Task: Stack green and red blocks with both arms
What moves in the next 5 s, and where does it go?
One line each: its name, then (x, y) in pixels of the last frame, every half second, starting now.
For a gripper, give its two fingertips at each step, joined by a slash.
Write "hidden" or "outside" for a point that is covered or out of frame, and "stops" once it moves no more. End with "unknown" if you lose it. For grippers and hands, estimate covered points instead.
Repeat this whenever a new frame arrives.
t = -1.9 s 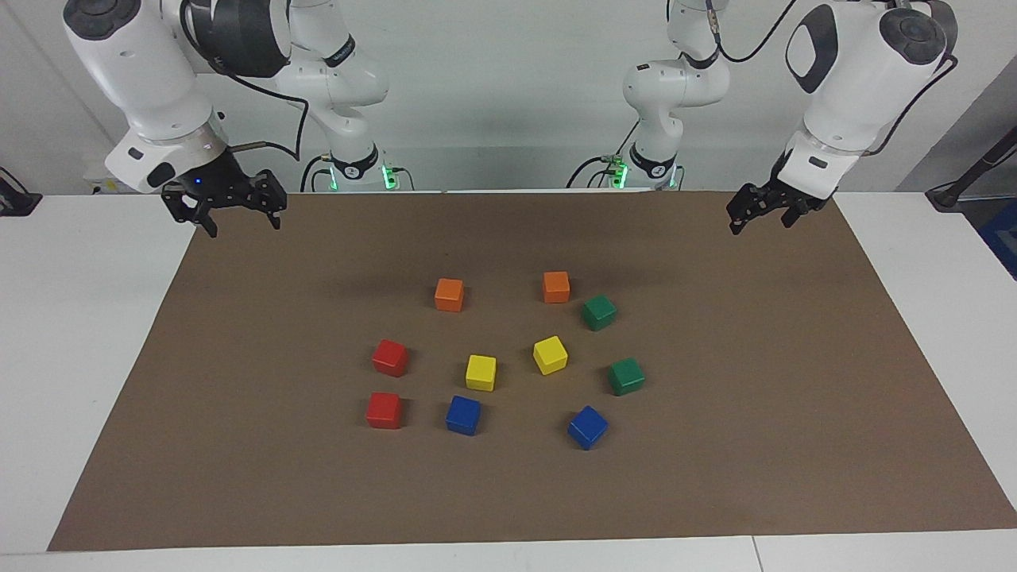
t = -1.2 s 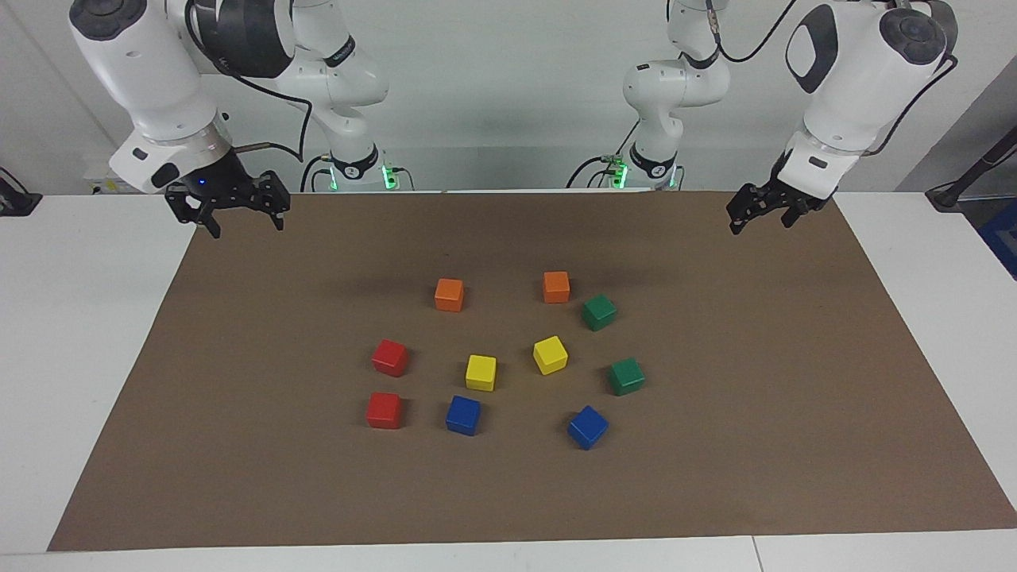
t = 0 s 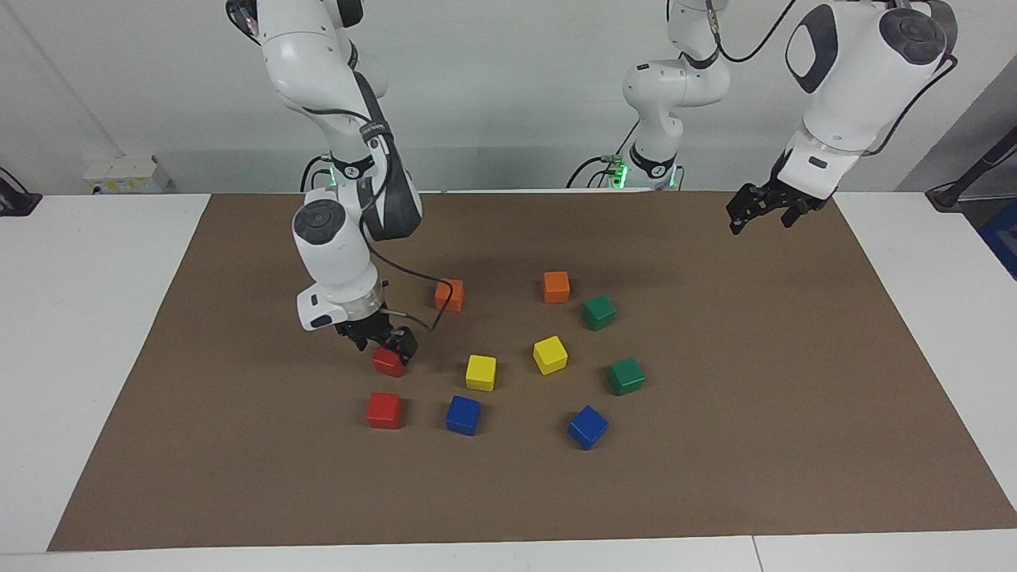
red cube: (389, 357) (396, 361) (394, 361) (349, 356) (286, 350) stops
robot's left gripper: (738, 229)/(785, 222) (738, 229)/(785, 222) (738, 229)/(785, 222) (738, 229)/(785, 222) (738, 229)/(785, 222) (719, 230)/(766, 224) (626, 284)/(665, 272) (608, 322)/(643, 307) (591, 332)/(624, 314) (586, 331)/(618, 312) (584, 331)/(608, 315)
robot's right gripper: (366, 350)/(405, 364) (384, 363)/(417, 374) (387, 366)/(409, 374) (318, 351)/(344, 353) (274, 357)/(300, 356) (267, 356)/(294, 354) (253, 356)/(300, 352) (290, 363)/(341, 361) (345, 395)/(393, 399) (351, 410)/(398, 414) (364, 416)/(404, 419)

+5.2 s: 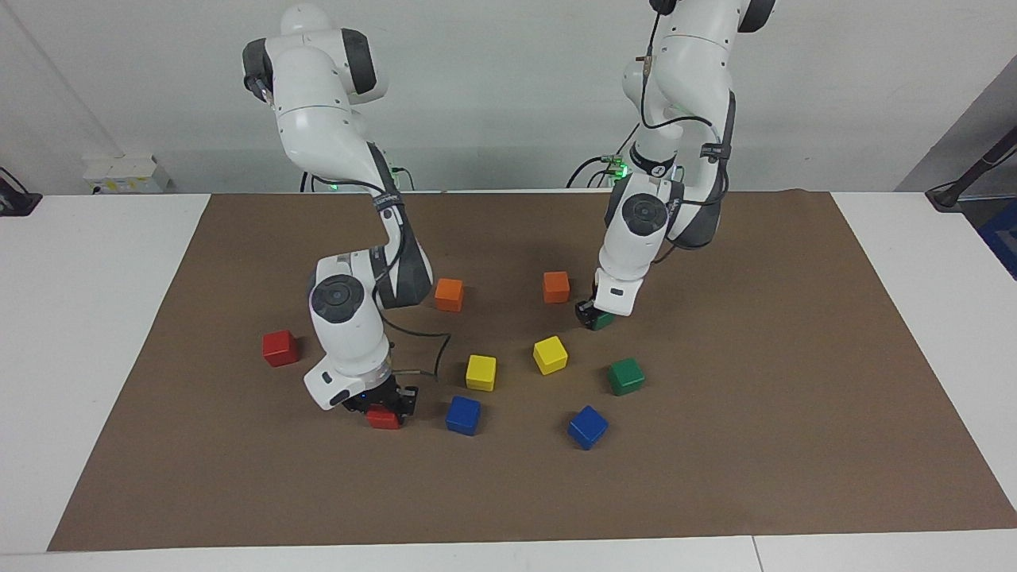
red cube: (383, 410) (358, 398) (284, 346) (268, 336) stops
green cube: (599, 311) (701, 302) (734, 310) stops
green cube: (626, 377) (626, 377) (626, 377) (626, 377) (626, 377) (626, 377) (626, 377) (626, 377) (626, 377) (627, 376) (662, 359)
robot's left gripper: (589, 326)/(608, 315) (681, 309)/(704, 305) (718, 314)/(741, 315) (720, 323)/(743, 324) (719, 321)/(742, 323) (715, 320)/(749, 321) (670, 347)/(707, 332) (618, 375)/(654, 357) (610, 383)/(645, 366) (614, 385)/(637, 370) (636, 370)/(655, 356)
robot's right gripper: (370, 417)/(398, 420) (351, 405)/(378, 407) (274, 352)/(302, 348) (256, 346)/(284, 341) (256, 346)/(284, 341) (256, 347)/(284, 342) (246, 346)/(294, 338) (233, 331)/(285, 321) (215, 254)/(271, 243) (219, 224)/(274, 215) (218, 231)/(274, 223)

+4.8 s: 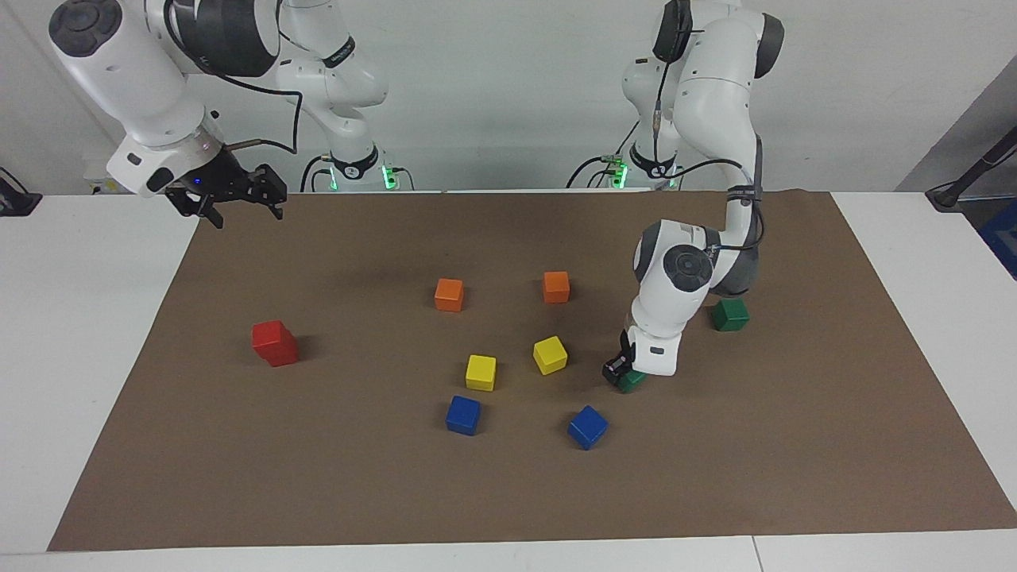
green cube: (628, 375) (703, 340) (756, 324) (755, 314) (760, 296) (755, 296) (749, 299) stops
robot's left gripper: (616, 381)/(633, 367) (692, 341)/(714, 331) (741, 320)/(765, 318) (737, 312)/(761, 312) (741, 293)/(766, 293) (737, 296)/(760, 295) (732, 299)/(755, 296) (727, 304)/(749, 301) (720, 303)/(756, 298) (729, 289)/(770, 283) (741, 273)/(785, 267)
robot's right gripper: (221, 222)/(277, 215) (219, 240)/(277, 235) (227, 241)/(284, 236) stops

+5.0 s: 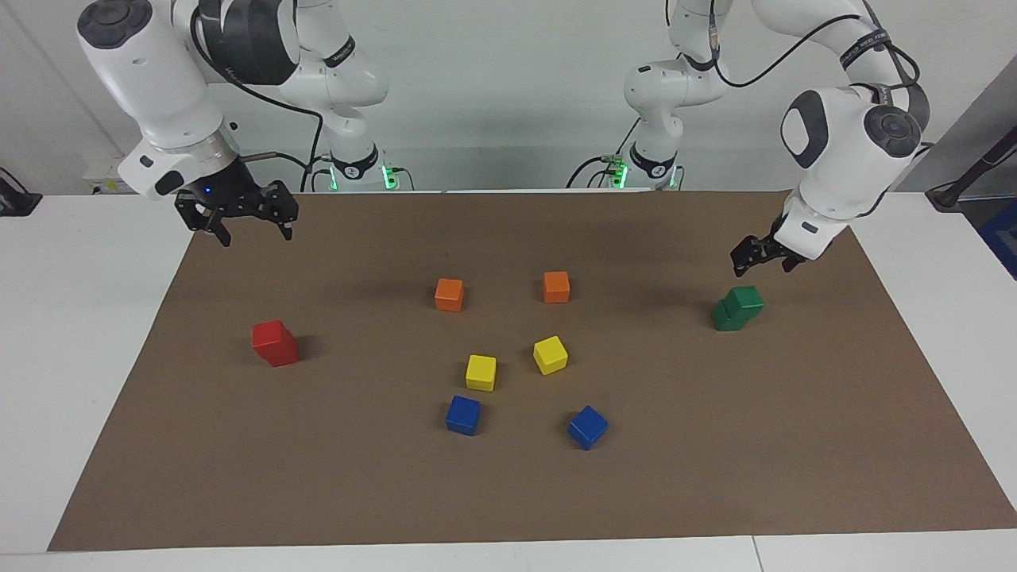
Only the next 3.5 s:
robot's left gripper: (741, 272)/(785, 267) (735, 268)/(780, 263) (722, 262)/(767, 259) (724, 257)/(769, 251) (727, 248)/(774, 244) (736, 210)/(786, 206) (743, 194)/(795, 190) (742, 210)/(794, 206)

